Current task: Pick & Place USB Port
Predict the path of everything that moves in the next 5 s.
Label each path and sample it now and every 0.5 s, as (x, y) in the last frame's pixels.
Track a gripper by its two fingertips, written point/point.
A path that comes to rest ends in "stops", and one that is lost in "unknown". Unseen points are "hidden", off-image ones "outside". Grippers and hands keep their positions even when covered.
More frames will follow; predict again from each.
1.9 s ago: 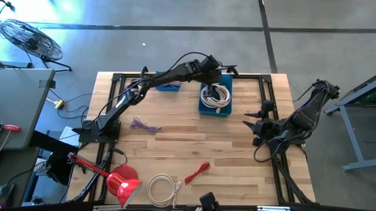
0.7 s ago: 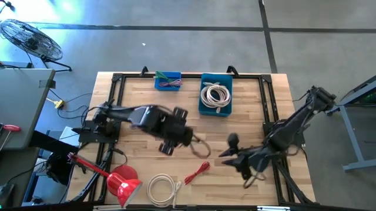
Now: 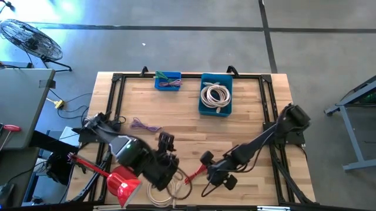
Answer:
red cable bundle: (198, 173) (198, 173) (198, 173) (198, 160) (197, 148) (204, 145) (214, 155) (219, 165) (220, 165) (220, 165) (220, 158)
robot's left gripper: (176, 150)/(173, 161) (175, 152)/(172, 163) (173, 151)/(171, 161) (174, 151)/(172, 161) (178, 138)/(178, 146) (181, 126)/(182, 135) (198, 122)/(198, 132) (217, 132)/(214, 144) (222, 151)/(216, 162) (226, 156)/(220, 167) (224, 162)/(223, 163)
robot's right gripper: (213, 179)/(208, 174) (204, 175)/(200, 171) (202, 171)/(199, 167) (200, 164)/(198, 162) (199, 147)/(199, 147) (208, 135)/(208, 134) (217, 153)/(217, 152) (221, 158)/(221, 157) stops

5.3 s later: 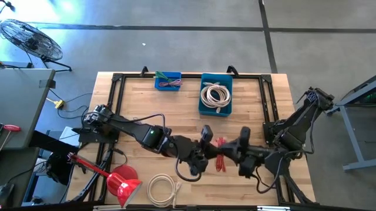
red cable bundle: (220, 154) (195, 100) hidden (172, 80) stops
robot's left gripper: (225, 154)/(224, 154) (198, 99)/(198, 100) (183, 77)/(183, 78) (174, 76)/(174, 76) (173, 80)/(174, 81) (173, 81)/(173, 82) (171, 82)/(173, 85) (178, 77)/(180, 83) (175, 109)/(174, 117) (163, 112)/(164, 119) (147, 126)/(147, 134)
robot's right gripper: (219, 151)/(219, 147) (233, 132)/(238, 124) (237, 133)/(241, 126) (239, 120)/(243, 112) (241, 113)/(244, 106) (241, 112)/(244, 107) (241, 113)/(244, 107) (241, 113)/(244, 107) (241, 114)/(244, 109) (240, 116)/(243, 111) (239, 118)/(241, 113)

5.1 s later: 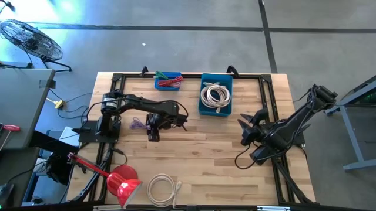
white coiled cable: (163, 190) (163, 190) (163, 190) (164, 189) (166, 184) (174, 174) (195, 145) (202, 134) (205, 139) (205, 132) (209, 111)
robot's left gripper: (146, 126)/(146, 133) (154, 147)/(154, 154) (163, 168)/(162, 176) (167, 176)/(166, 184) (167, 174)/(166, 178) (176, 168)/(176, 168) (198, 129)/(198, 130) (206, 121)/(206, 121) (211, 128)/(211, 128) (213, 123)/(212, 126) (199, 103)/(198, 108)
robot's right gripper: (238, 119)/(241, 114) (238, 118)/(240, 113) (233, 125)/(235, 120) (221, 150)/(221, 144) (226, 174)/(224, 167) (230, 187)/(227, 180) (236, 194)/(233, 188) (227, 158)/(226, 154) (217, 145)/(215, 142) (216, 136)/(215, 134) (220, 114)/(220, 113)

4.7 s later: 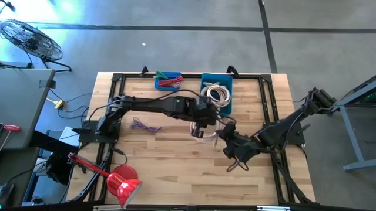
white coiled cable: (205, 127) (211, 101) (212, 93) (212, 93) (212, 96) stops
robot's left gripper: (212, 120)/(211, 124) (189, 100)/(188, 104) (180, 107)/(179, 111) (180, 108)/(179, 112) (177, 112)/(176, 115) (174, 116)/(174, 120) (152, 108)/(153, 112) (141, 122)/(142, 126) (143, 122)/(144, 125) (144, 124)/(143, 127) (144, 127)/(144, 130)
robot's right gripper: (216, 132)/(216, 131) (220, 103)/(220, 102) (214, 92)/(214, 90) (216, 94)/(218, 89) (214, 101)/(216, 92) (213, 128)/(210, 119) (221, 146)/(217, 138) (221, 148)/(216, 140) (220, 148)/(214, 139) stops

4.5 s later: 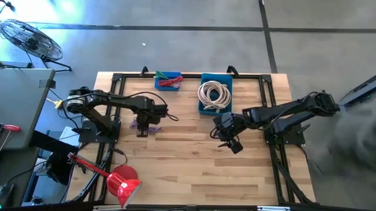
purple cable bundle: (145, 125) hidden hidden hidden (168, 80) (168, 81) stops
robot's left gripper: (144, 124)/(143, 127) (144, 127)/(144, 130) (143, 127)/(143, 128) (157, 118)/(157, 118) (166, 84)/(166, 84) (172, 76)/(172, 76) (167, 83)/(167, 83) (169, 84)/(169, 86) (170, 80)/(170, 84) (184, 97)/(182, 102) (177, 111)/(177, 111)
robot's right gripper: (218, 147)/(213, 138) (218, 147)/(213, 138) (218, 147)/(213, 138) (218, 148)/(212, 140) (220, 147)/(214, 138) (221, 147)/(215, 138) (221, 146)/(215, 137) (220, 143)/(215, 134) (220, 144)/(214, 135) (219, 145)/(214, 137) (215, 139)/(211, 130)

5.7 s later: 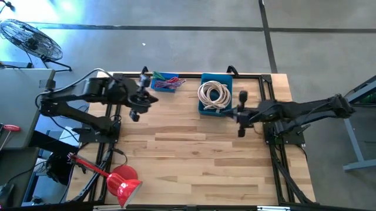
robot's left gripper: (160, 100)/(160, 100) (140, 97)/(140, 97) (134, 100)/(134, 100) (141, 107)/(141, 107) (147, 113)/(147, 113) (149, 117)/(149, 117) stops
robot's right gripper: (220, 114)/(220, 114) (234, 103)/(234, 103) (230, 94)/(230, 94) (228, 98)/(228, 98) (230, 100)/(230, 100) (230, 99)/(230, 99) (231, 104)/(231, 104) (234, 107)/(234, 107) (235, 116)/(235, 116) (234, 119)/(234, 119) (234, 122)/(234, 122)

